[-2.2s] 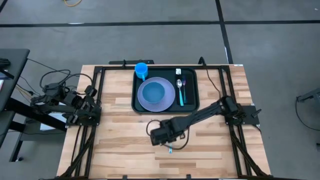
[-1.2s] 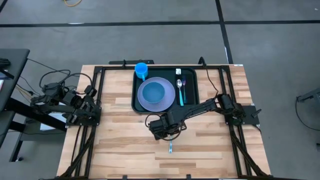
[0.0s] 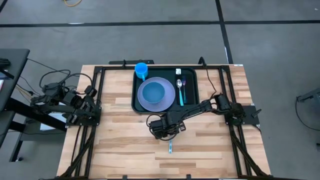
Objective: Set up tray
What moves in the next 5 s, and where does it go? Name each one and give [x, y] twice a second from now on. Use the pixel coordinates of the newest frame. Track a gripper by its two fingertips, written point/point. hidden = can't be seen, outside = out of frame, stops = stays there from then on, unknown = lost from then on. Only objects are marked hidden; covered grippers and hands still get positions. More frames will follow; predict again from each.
knife with light blue handle: [170, 134] [168, 135] [169, 136] [176, 132] [177, 107] [182, 91] [187, 85] [189, 87] stops
robot's left gripper: [99, 109]/[96, 115] [99, 109]/[96, 115] [99, 109]/[96, 115] [99, 109]/[96, 115] [98, 110]/[95, 115] [95, 115]/[91, 120] [96, 115]/[93, 121] [98, 114]/[94, 120] [98, 114]/[94, 120] [98, 114]/[94, 120] [112, 100]/[111, 105]
robot's right gripper: [168, 136]/[173, 135] [169, 136]/[170, 136] [167, 136]/[168, 135] [178, 132]/[178, 132] [176, 109]/[176, 109] [181, 82]/[181, 82] [186, 84]/[186, 84] [189, 88]/[189, 88] [188, 88]/[189, 88] [187, 87]/[190, 87] [181, 87]/[183, 86]

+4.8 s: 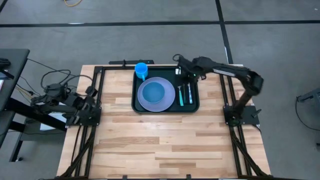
robot's left gripper: [100, 111]/[97, 117] [120, 96]/[121, 100] [125, 100]/[125, 104] [126, 106]/[125, 110] [126, 107]/[125, 111] [126, 108]/[125, 112] stops
robot's right gripper: [185, 84]/[188, 83] [182, 91]/[183, 89] [184, 105]/[184, 105] [190, 113]/[190, 113] [190, 114]/[190, 114] [201, 117]/[201, 117] stops

